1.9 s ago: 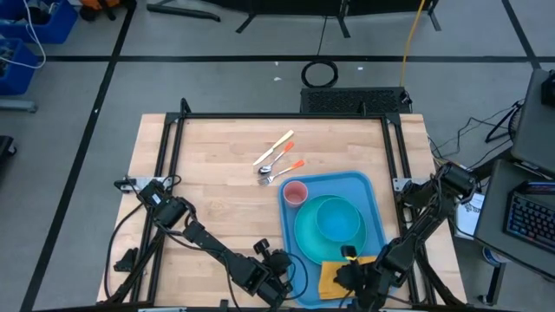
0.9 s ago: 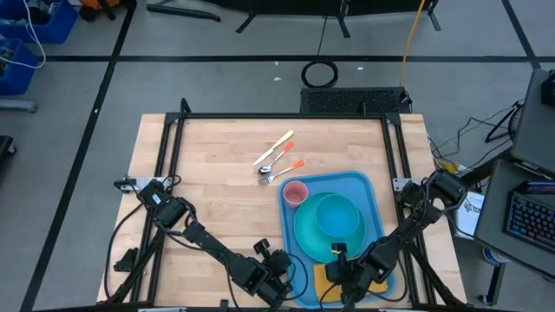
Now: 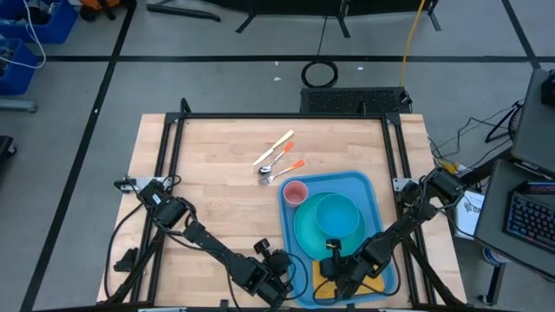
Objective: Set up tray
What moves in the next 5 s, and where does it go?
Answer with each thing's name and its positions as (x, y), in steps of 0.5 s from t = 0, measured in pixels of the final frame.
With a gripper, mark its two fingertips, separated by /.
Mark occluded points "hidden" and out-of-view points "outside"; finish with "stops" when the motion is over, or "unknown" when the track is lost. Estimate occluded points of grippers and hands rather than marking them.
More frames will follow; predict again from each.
robot's right gripper: (320, 274)/(320, 274) (322, 280)/(322, 280) (342, 277)/(342, 277) (337, 279)/(337, 279) (335, 276)/(335, 276) (334, 276)/(334, 276) (328, 242)/(328, 242) (331, 229)/(331, 229) (330, 234)/(330, 234) (327, 240)/(327, 240) (329, 240)/(329, 240)

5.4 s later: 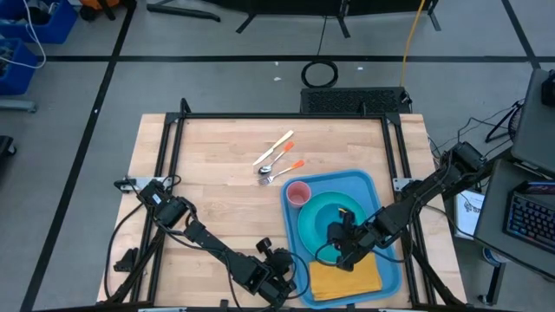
robot's left gripper: (292, 255)/(292, 257) (292, 255)/(292, 256) (286, 250)/(287, 250) (265, 213)/(265, 213) (250, 181)/(250, 181) (249, 169)/(249, 169) (250, 150)/(250, 151) (261, 165)/(263, 172) (273, 169)/(274, 178) (277, 171)/(279, 179) (277, 168)/(279, 176)
robot's right gripper: (327, 243)/(327, 243) (323, 244)/(323, 244) (327, 236)/(327, 236) (328, 226)/(328, 226) (325, 209)/(325, 209) (324, 208)/(324, 208) (321, 204)/(321, 204) stops

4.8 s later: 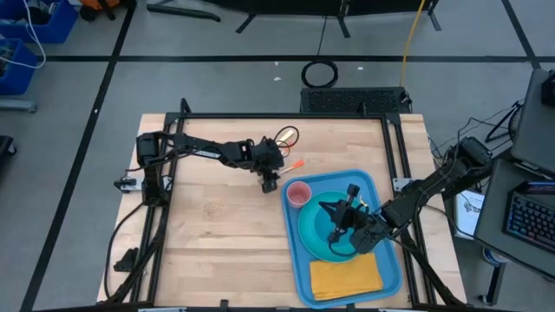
orange-handled fork: (281, 172) (281, 172) (281, 172) (281, 172) (277, 167) (272, 162) (273, 172) (279, 199) (282, 213) (290, 231) (307, 249)
robot's left gripper: (278, 169)/(279, 177) (277, 169)/(279, 177) (277, 171)/(278, 178) (277, 174)/(278, 175) (272, 169)/(272, 169) (267, 165)/(267, 165) (265, 169)/(266, 169) (273, 202)/(273, 203) (273, 214)/(273, 215) (281, 233)/(281, 234) (295, 254)/(295, 254)
robot's right gripper: (319, 202)/(319, 202) (319, 202)/(319, 202) (319, 202)/(319, 202) (319, 202)/(319, 202) (319, 202)/(319, 202) (319, 202)/(319, 202) (321, 202)/(321, 202) (339, 208)/(339, 208) (360, 207)/(360, 207) (368, 203)/(368, 203) (365, 206)/(365, 206)

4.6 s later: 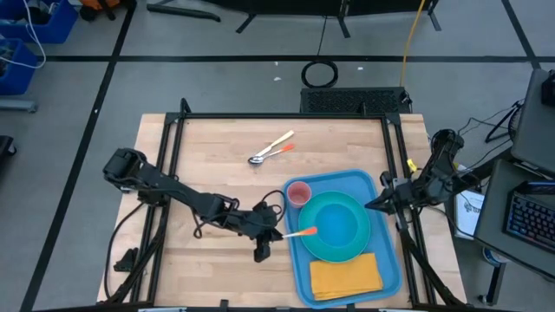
orange-handled fork: (292, 235) (311, 252) (328, 268) (343, 276) (349, 282) (347, 281) (347, 284) stops
robot's left gripper: (283, 237)/(283, 238) (299, 256)/(299, 257) (316, 269)/(317, 270) (332, 276)/(332, 276) (336, 283)/(336, 284) (336, 282)/(336, 283) (337, 287)/(337, 288) stops

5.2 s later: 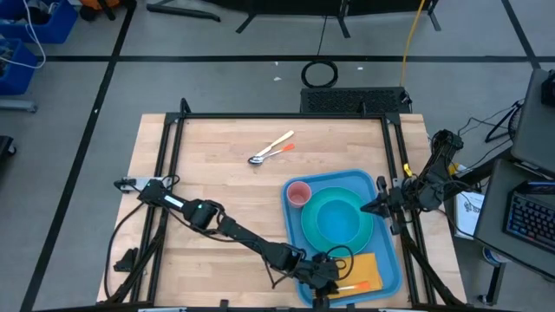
yellow napkin: (346, 276) (346, 276) (346, 276) (346, 276) (346, 276) (346, 276) (346, 276) (346, 276) (342, 276) (339, 277) (333, 279)
orange-handled fork: (345, 288) (345, 288) (345, 288) (345, 288) (345, 288) (345, 288) (345, 288) (345, 288) (342, 288) (339, 289) (333, 291)
robot's left gripper: (339, 290)/(339, 294) (338, 281)/(338, 286) (324, 281)/(325, 281) (319, 282)/(319, 284) (317, 287)/(317, 290) (315, 300)/(314, 302) stops
robot's right gripper: (362, 207)/(362, 207) (364, 201)/(364, 201) (359, 206)/(359, 206) (367, 205)/(367, 205) (384, 220)/(384, 220) (395, 226)/(395, 226) (395, 227)/(395, 227) (390, 230)/(390, 230) (386, 231)/(386, 231) (382, 233)/(382, 233) (378, 238)/(378, 238)

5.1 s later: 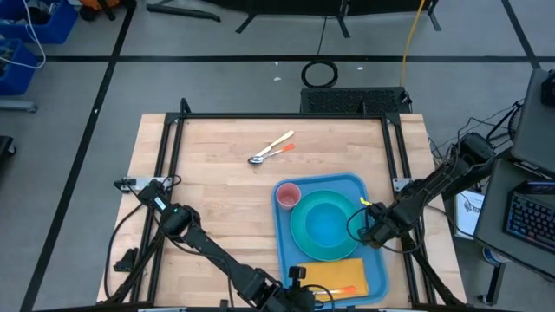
blue tray: (328, 238) (322, 237) (313, 236) (306, 237) (301, 236) (293, 236) (288, 236) stops
pink cup: (288, 196) (283, 193) (274, 191) (269, 190) (264, 189) (256, 189) stops
green plate: (326, 225) (321, 223) (311, 222) (305, 222) (300, 221) (292, 220) stops
teal bowl: (327, 224) (321, 223) (311, 221) (305, 221) (300, 220) (291, 219) stops
yellow napkin: (332, 279) (325, 277) (313, 276) (306, 276) (300, 276) (291, 275) (286, 275) stops
orange-handled fork: (331, 291) (324, 288) (313, 287) (306, 287) (301, 286) (293, 285) (288, 284) stops
robot's left gripper: (315, 303)/(315, 305) (315, 304)/(315, 307) (315, 306)/(315, 308) (315, 306)/(315, 308) (315, 306)/(315, 308) (315, 306)/(315, 308) (314, 306)/(314, 308) (316, 307)/(316, 309) (315, 308)/(315, 310) (317, 306)/(317, 308) (325, 290)/(325, 292)
robot's right gripper: (377, 238)/(377, 238) (373, 238)/(373, 238) (362, 242)/(362, 242) (355, 240)/(355, 240) (350, 240)/(350, 240) (340, 237)/(340, 237) (345, 229)/(345, 229) (346, 223)/(346, 223) (371, 219)/(371, 219) (360, 198)/(360, 198) (357, 201)/(357, 201)

